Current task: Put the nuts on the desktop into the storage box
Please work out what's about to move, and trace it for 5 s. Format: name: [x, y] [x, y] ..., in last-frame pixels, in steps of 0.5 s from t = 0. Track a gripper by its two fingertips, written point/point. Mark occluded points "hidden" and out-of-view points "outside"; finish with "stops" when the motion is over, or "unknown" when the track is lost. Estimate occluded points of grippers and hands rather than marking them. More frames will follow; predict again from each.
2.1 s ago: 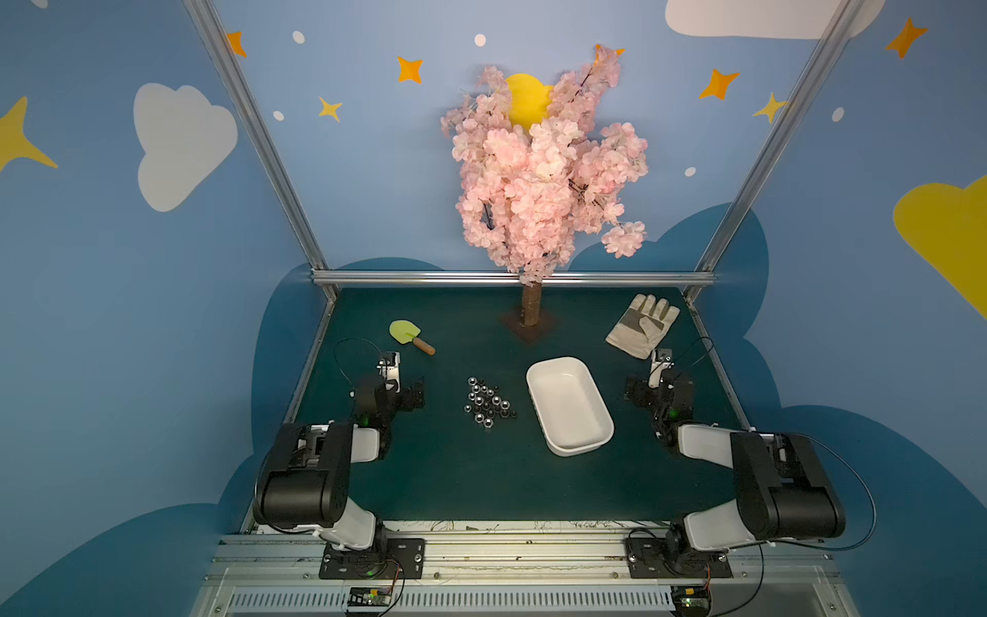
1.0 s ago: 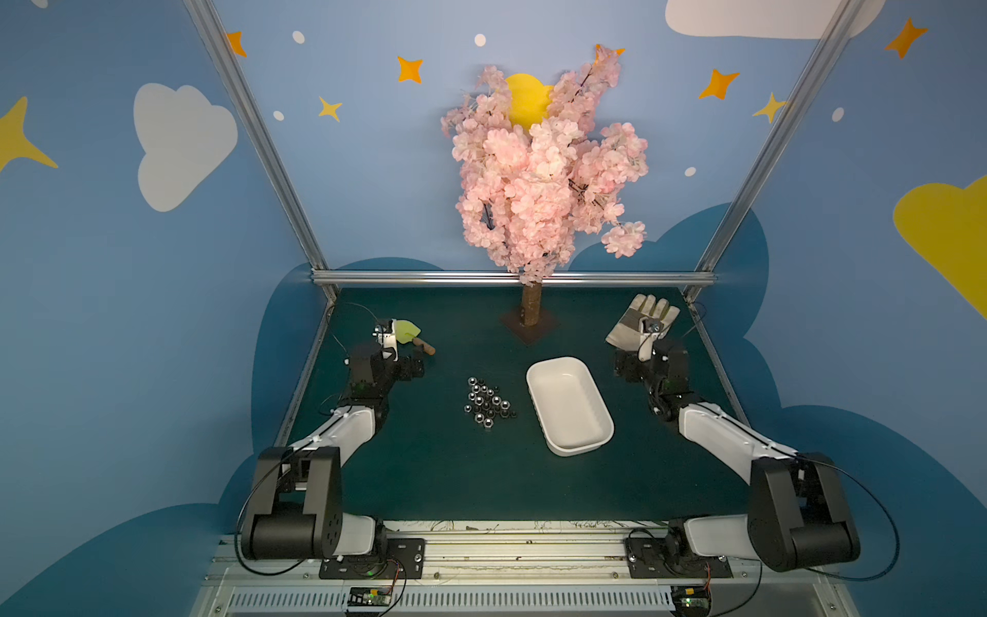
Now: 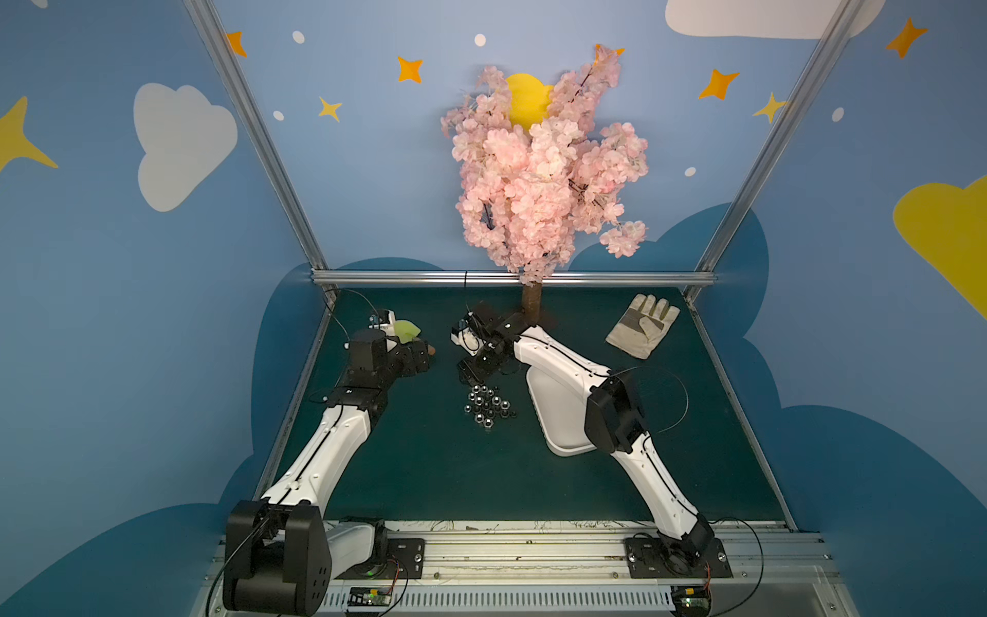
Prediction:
large silver nut: [472, 381] [472, 381] [472, 381] [487, 366] [523, 348] [556, 383] [543, 388] stops
right gripper: [473, 384]/[461, 373] [475, 387]/[463, 378] [473, 387]/[464, 378] [489, 370]/[483, 363] [525, 352]/[519, 344] [559, 388]/[553, 379] [546, 392]/[539, 384] [529, 387]/[520, 379] [508, 387]/[498, 379] [487, 387]/[476, 379] [486, 387]/[475, 379]

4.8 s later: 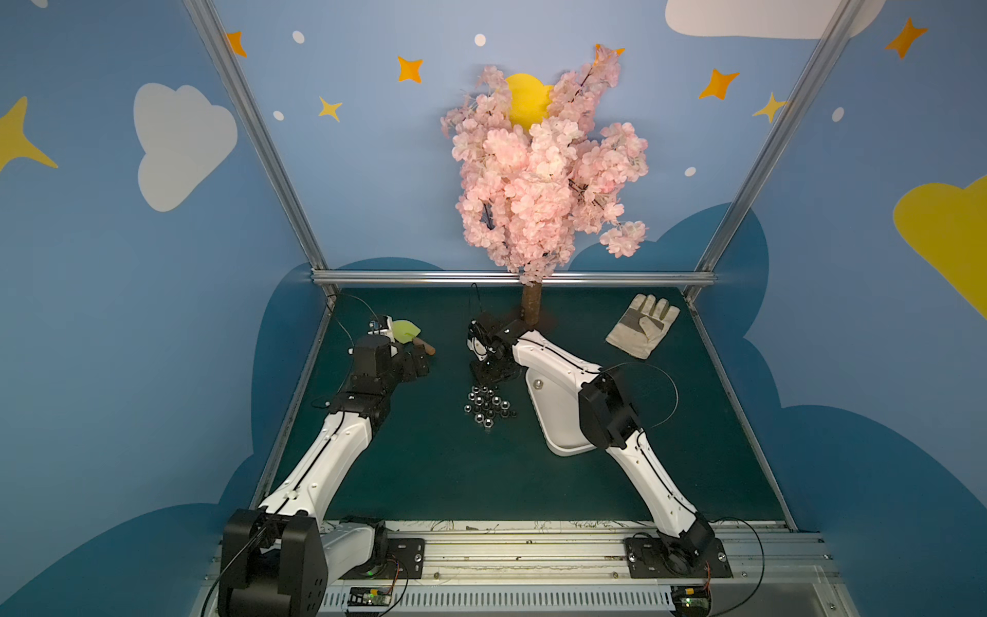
large black nut: [483, 383] [483, 383] [483, 383] [489, 370] [531, 369] [564, 405] [553, 420] [551, 408] [560, 404] stops
right gripper: [486, 387]/[475, 379] [486, 387]/[476, 379] [486, 386]/[477, 379] [492, 374]/[485, 367] [534, 373]/[527, 366] [561, 388]/[553, 382] [550, 383]/[541, 377] [499, 373]/[489, 364] [481, 389]/[470, 383] stops

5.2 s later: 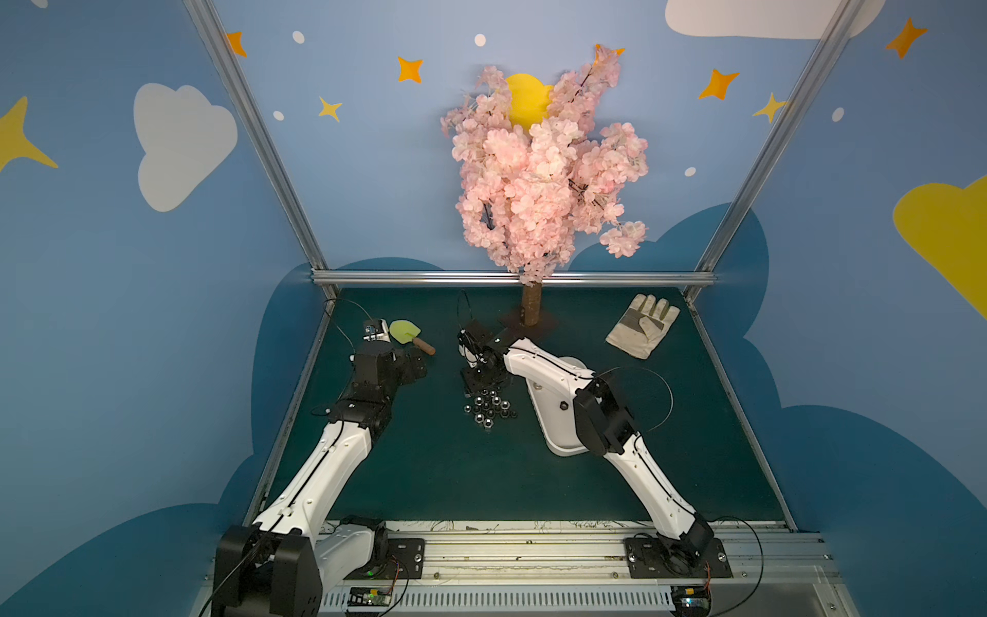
large silver nut: [477, 389] [478, 389] [478, 389] [478, 389] [479, 389] [524, 365] [554, 377] [552, 381] [551, 381] hidden hidden
right gripper: [481, 393]/[472, 387] [482, 389]/[471, 382] [480, 388]/[469, 380] [483, 392]/[473, 386] [484, 392]/[476, 386] [527, 368]/[520, 362] [557, 380]/[549, 374] [554, 383]/[546, 377] [539, 381]/[528, 376] [478, 396]/[467, 389] [468, 400]/[458, 392]

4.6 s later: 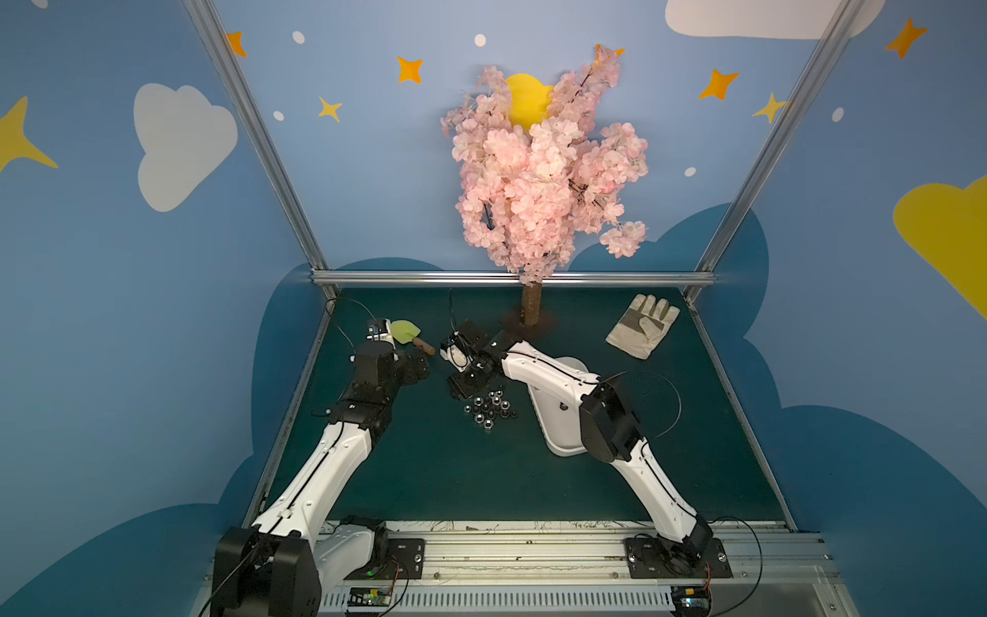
small silver nut: [469, 393] [469, 393] [469, 393] [496, 379] [548, 366] [564, 379] [562, 377] [563, 378] [563, 378] [563, 378] hidden
right gripper: [466, 400]/[455, 392] [468, 400]/[458, 392] [470, 399]/[462, 391] [498, 383]/[492, 375] [552, 369]/[545, 363] [567, 382]/[560, 376] [562, 377]/[554, 371] [539, 370]/[530, 364] [507, 372]/[498, 365] [503, 386]/[494, 380] [502, 388]/[493, 383]

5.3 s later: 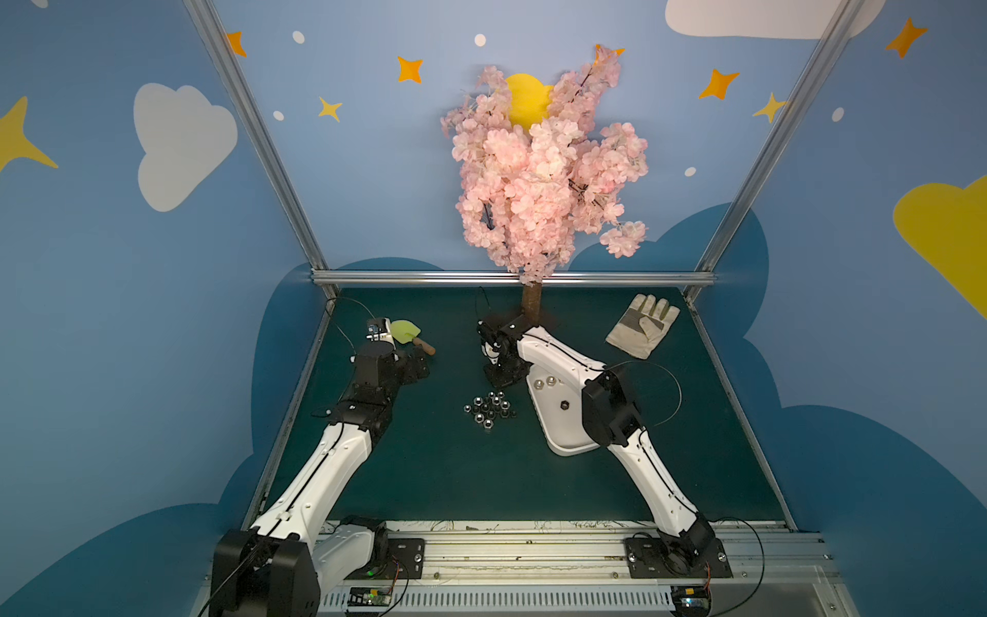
small black nut: [498, 387] [540, 350] [555, 390] [540, 393] stops
large silver nut: [478, 401] [478, 401] [478, 401] [478, 401] [478, 401] [478, 401] [478, 401] [478, 401] [478, 401] [480, 379] [551, 383]
right gripper: [501, 389]/[493, 384] [543, 353]/[537, 347] [558, 393]/[552, 387] [543, 396]/[535, 390] [543, 387]/[534, 381] [501, 375]/[492, 367] [481, 396]/[470, 389] [481, 403]/[470, 396] [481, 404]/[473, 396] [483, 383]/[475, 376] [554, 386]/[546, 379]

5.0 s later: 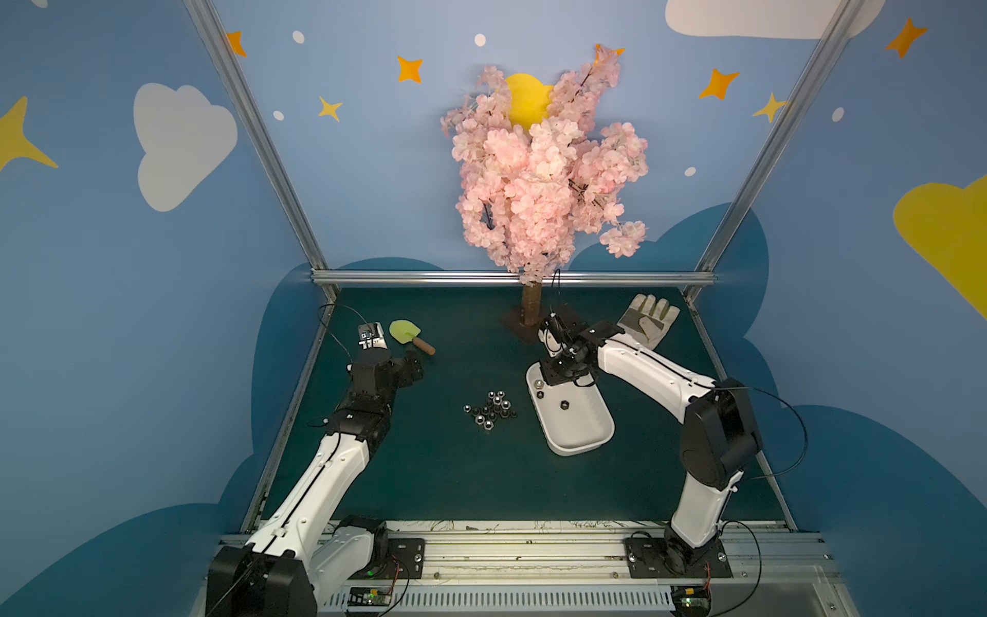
small silver nut: [492, 395] [492, 395] [492, 395] [492, 395] [492, 395] [492, 395] [492, 395] [497, 382] [520, 369] [546, 385] [556, 390]
right gripper: [554, 386]/[546, 379] [556, 392]/[548, 386] [549, 386]/[541, 379] [530, 378]/[521, 371] [495, 390]/[486, 384] [495, 393]/[486, 387] [493, 398]/[484, 392] [500, 385]/[494, 379] [523, 372]/[516, 366] [549, 388]/[542, 382] [553, 388]/[544, 383]

